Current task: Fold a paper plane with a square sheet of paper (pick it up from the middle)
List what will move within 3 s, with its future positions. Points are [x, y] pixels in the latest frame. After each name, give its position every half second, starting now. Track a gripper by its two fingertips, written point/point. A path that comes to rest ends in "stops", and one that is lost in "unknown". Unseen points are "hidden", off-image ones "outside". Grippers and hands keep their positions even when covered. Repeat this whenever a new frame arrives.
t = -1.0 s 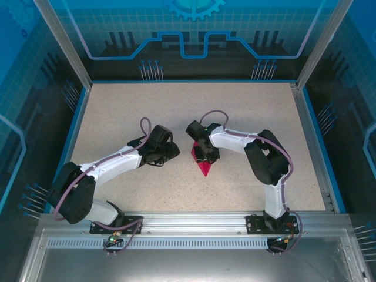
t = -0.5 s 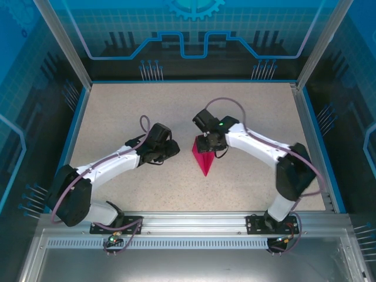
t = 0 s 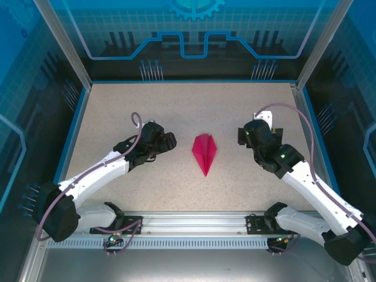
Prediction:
robot's left gripper: [153, 145]/[171, 139] [125, 144]/[146, 137] [111, 144]/[132, 137] [111, 141]/[133, 135] [115, 136]/[136, 133] [122, 133]/[141, 132] [122, 132]/[141, 131]
robot's right gripper: [246, 130]/[271, 130] [255, 149]/[277, 148] [248, 136]/[269, 135] [244, 132]/[263, 130] stops

